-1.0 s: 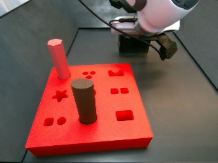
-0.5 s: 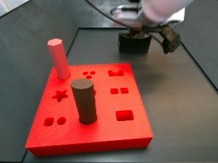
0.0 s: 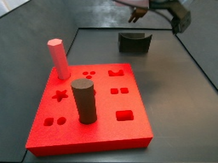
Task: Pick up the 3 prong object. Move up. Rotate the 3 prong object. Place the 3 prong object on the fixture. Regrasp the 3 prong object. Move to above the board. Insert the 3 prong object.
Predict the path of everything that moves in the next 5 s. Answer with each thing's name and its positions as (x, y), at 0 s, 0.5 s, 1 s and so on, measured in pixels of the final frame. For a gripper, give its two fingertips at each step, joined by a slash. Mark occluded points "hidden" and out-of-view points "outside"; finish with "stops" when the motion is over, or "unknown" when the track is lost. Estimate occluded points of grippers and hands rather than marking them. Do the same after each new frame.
brown three-prong object: (139, 13) hidden hidden hidden hidden hidden hidden (97, 0) (93, 4) (84, 28) (86, 38)
gripper: (142, 14)/(133, 14) outside outside outside outside outside outside outside outside (96, 28)/(81, 25) (96, 38)/(84, 34)

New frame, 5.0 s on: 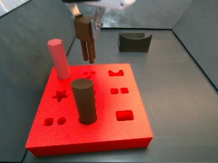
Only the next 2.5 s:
brown three-prong object: (86, 38) (85, 44) (85, 50) (87, 55) (89, 59) (92, 63)
red board with shaped holes: (90, 106) (90, 106) (90, 106) (92, 107) (93, 108) (95, 109)
pink hexagonal peg: (60, 60) (60, 60) (60, 60) (61, 60) (63, 61) (65, 62)
dark brown oval peg: (85, 101) (85, 101) (85, 101) (86, 103) (87, 104) (89, 105)
gripper: (96, 38)/(84, 34) (94, 45)/(83, 41) (93, 54)/(83, 49) (93, 57)/(84, 52) (96, 62)/(88, 56) (99, 71)/(92, 63)

